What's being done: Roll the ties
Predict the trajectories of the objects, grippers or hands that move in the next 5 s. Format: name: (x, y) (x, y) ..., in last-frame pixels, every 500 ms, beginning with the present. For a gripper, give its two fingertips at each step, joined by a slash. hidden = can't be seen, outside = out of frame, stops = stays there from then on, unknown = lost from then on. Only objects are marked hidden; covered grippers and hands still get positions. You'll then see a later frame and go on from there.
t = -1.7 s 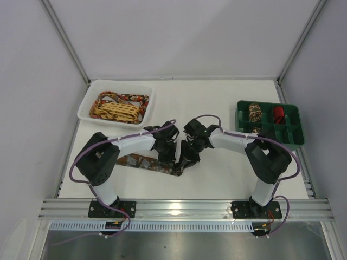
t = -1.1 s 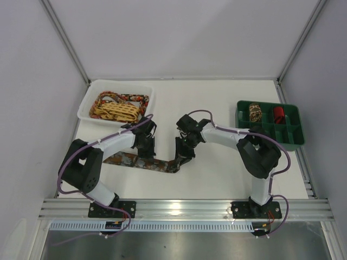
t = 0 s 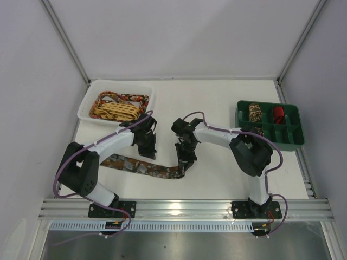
robot's left gripper: (155, 158)/(155, 158) (158, 158)/(162, 158) (176, 172)/(176, 172) (177, 174)/(177, 174) (173, 175)/(173, 175) (167, 174)/(167, 174) (161, 167)/(161, 167) (162, 171)/(162, 171) (162, 171)/(162, 171) (160, 171)/(160, 171) (155, 169)/(155, 169)
robot's right gripper: (181, 172)/(183, 172) (186, 171)/(188, 171) (186, 171)/(188, 171) (180, 170)/(182, 170) (175, 173)/(177, 173) (173, 173)/(175, 173) (172, 173)/(174, 173) (164, 171)/(170, 172) (162, 169)/(171, 171) (160, 169)/(167, 170) (159, 169)/(165, 169)

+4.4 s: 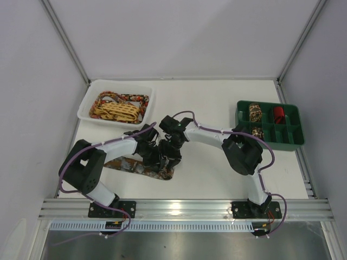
brown floral tie: (138, 168) (136, 167) (136, 168) (135, 168) (135, 168) (134, 168) (132, 168) (131, 168) (131, 168) (135, 169) (143, 169)
robot's left gripper: (161, 171)/(161, 171) (155, 169)/(155, 169) (150, 162)/(150, 162) (150, 167)/(150, 167) (148, 164)/(148, 164) (147, 163)/(147, 163) (145, 165)/(145, 165) (142, 165)/(142, 165) (143, 165)/(143, 165) (150, 171)/(150, 171) (159, 172)/(159, 172)
robot's right gripper: (160, 169)/(167, 170) (159, 169)/(165, 169) (158, 169)/(165, 170) (154, 170)/(161, 170) (154, 170)/(162, 170) (151, 168)/(161, 169) (150, 169)/(155, 169) (148, 171)/(150, 171) (148, 173)/(149, 173) (151, 175)/(153, 175) (161, 177)/(162, 178)

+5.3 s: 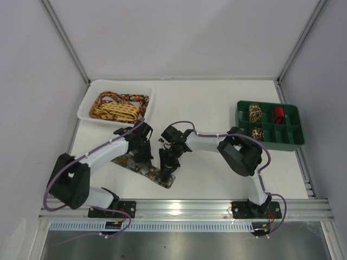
brown floral tie: (143, 169) (137, 165) (141, 164) (145, 159) stops
robot's left gripper: (151, 166)/(151, 166) (154, 189)/(154, 189) (172, 183)/(172, 183) (179, 176)/(179, 176) (167, 162)/(167, 162) (168, 144)/(168, 144) (177, 140)/(177, 140) (176, 152)/(176, 152) (176, 152)/(176, 152) (179, 156)/(179, 156) (176, 159)/(176, 159)
robot's right gripper: (161, 178)/(162, 178) (162, 177)/(164, 177) (168, 173)/(169, 173) (174, 162)/(176, 162) (171, 159)/(175, 159) (175, 150)/(180, 150) (183, 179)/(183, 179) (175, 174)/(175, 174) (178, 174)/(178, 174) (179, 171)/(179, 171) (179, 168)/(179, 168)

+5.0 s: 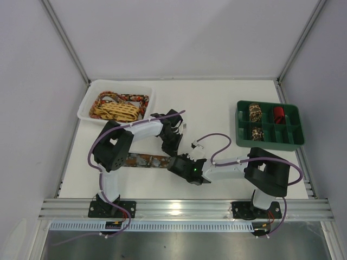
robot's left gripper: (176, 159)/(176, 159) (180, 147)/(180, 147) (178, 154)/(178, 154) (180, 148)/(180, 148) (181, 149)/(181, 149) (184, 146)/(184, 146) (185, 150)/(185, 150) (187, 144)/(187, 144) (176, 145)/(176, 145) (176, 153)/(176, 153) (175, 140)/(175, 140)
robot's right gripper: (179, 168)/(179, 168) (183, 171)/(183, 171) (184, 161)/(184, 161) (190, 169)/(190, 169) (183, 162)/(183, 162) (188, 165)/(188, 165) (184, 157)/(184, 157) (193, 160)/(193, 160) (192, 168)/(192, 168) (179, 161)/(179, 161) (192, 171)/(192, 171)

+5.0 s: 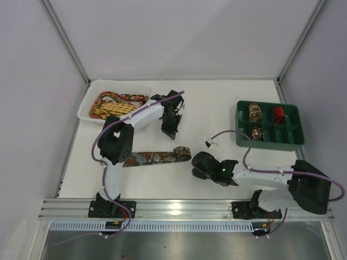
brown floral tie: (148, 158) (148, 158) (148, 158) (147, 158) (145, 158) (144, 158) (148, 161) (153, 164) stops
robot's left gripper: (174, 139)/(174, 139) (185, 141)/(185, 141) (185, 151)/(185, 151) (180, 156)/(180, 156) (177, 156)/(177, 156) (175, 154)/(175, 154) (179, 157)/(179, 157) (180, 163)/(180, 163) (184, 162)/(184, 162) (189, 167)/(189, 167) (179, 170)/(179, 170)
robot's right gripper: (193, 170)/(193, 170) (197, 147)/(207, 150) (188, 148)/(197, 151) (185, 152)/(192, 155) (177, 153)/(183, 155) (179, 154)/(180, 155) (186, 160)/(188, 161) (184, 166)/(186, 166) (193, 167)/(195, 167) (192, 164)/(194, 165) (181, 166)/(185, 167)

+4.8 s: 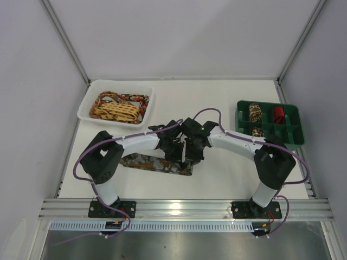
brown floral tie: (155, 164) (153, 165) (152, 165) (151, 165) (149, 165) (148, 164) (148, 163) (149, 163) (150, 162) stops
robot's left gripper: (182, 168)/(182, 168) (177, 170)/(177, 170) (169, 164)/(169, 164) (161, 165)/(161, 165) (161, 166)/(161, 166) (160, 166)/(160, 166) (164, 161)/(164, 161) (164, 164)/(164, 164) (166, 161)/(166, 161) (166, 161)/(166, 161) (167, 156)/(167, 156)
robot's right gripper: (186, 165)/(189, 166) (177, 167)/(182, 168) (177, 168)/(179, 168) (171, 166)/(176, 167) (162, 166)/(171, 168) (164, 165)/(169, 167) (169, 165)/(169, 165) (170, 161)/(174, 163) (176, 163)/(188, 167) (171, 162)/(180, 165) (177, 164)/(180, 166)

